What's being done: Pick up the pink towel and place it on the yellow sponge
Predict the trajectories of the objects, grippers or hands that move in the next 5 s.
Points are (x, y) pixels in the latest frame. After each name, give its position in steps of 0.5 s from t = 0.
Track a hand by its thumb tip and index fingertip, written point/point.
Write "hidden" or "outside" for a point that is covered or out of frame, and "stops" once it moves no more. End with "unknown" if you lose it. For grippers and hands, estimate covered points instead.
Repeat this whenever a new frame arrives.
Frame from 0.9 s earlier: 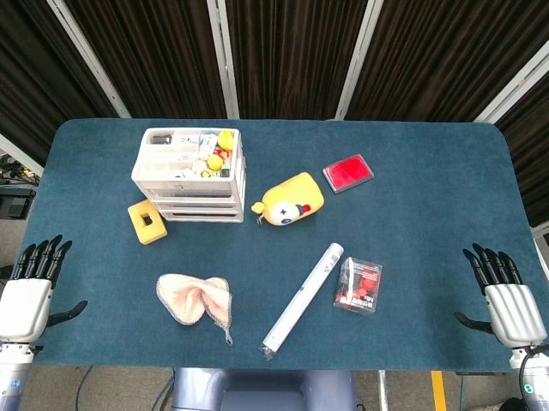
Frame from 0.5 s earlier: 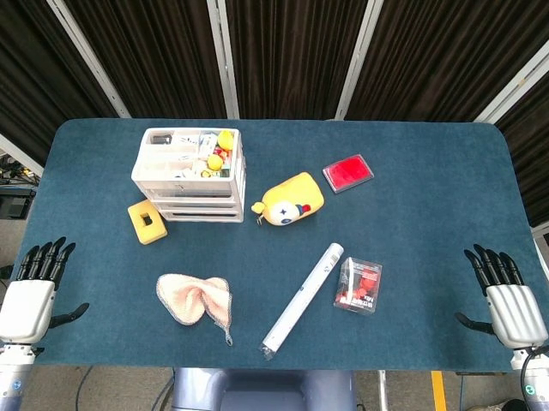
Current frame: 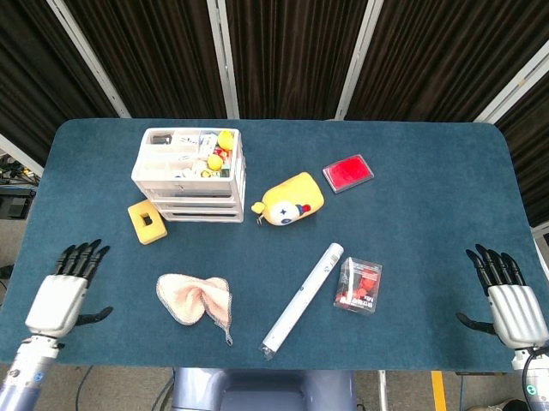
pink towel: (197, 300) (197, 300) (197, 300) (198, 301) (200, 303) (178, 277) (138, 258) (127, 257) (126, 252) (141, 241) (150, 240)
left robot hand: (112, 308)/(109, 247) (174, 317)/(196, 268) (183, 316)/(212, 269) (186, 314)/(212, 274) (201, 308)/(213, 287) (180, 285)/(181, 263) (142, 266)/(129, 237) (134, 261)/(116, 237) (134, 252)/(113, 232) (150, 240)/(128, 222) (159, 237)/(138, 221)

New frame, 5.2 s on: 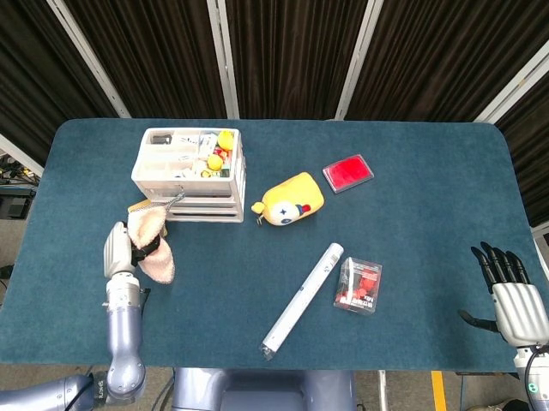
pink towel: (151, 241) (149, 241) (146, 240) (150, 240) (152, 240) (151, 238) (147, 238) (145, 239) (156, 236) (184, 236) (182, 235)
left robot hand: (160, 238)/(139, 222) (158, 237)/(137, 221) (155, 236)/(134, 221) (158, 236)/(138, 221) (161, 236)/(140, 220) (160, 233)/(139, 218) (157, 232)/(136, 217) (154, 234)/(134, 219) (164, 234)/(144, 218) (184, 245)/(165, 216) (163, 265)/(140, 220)

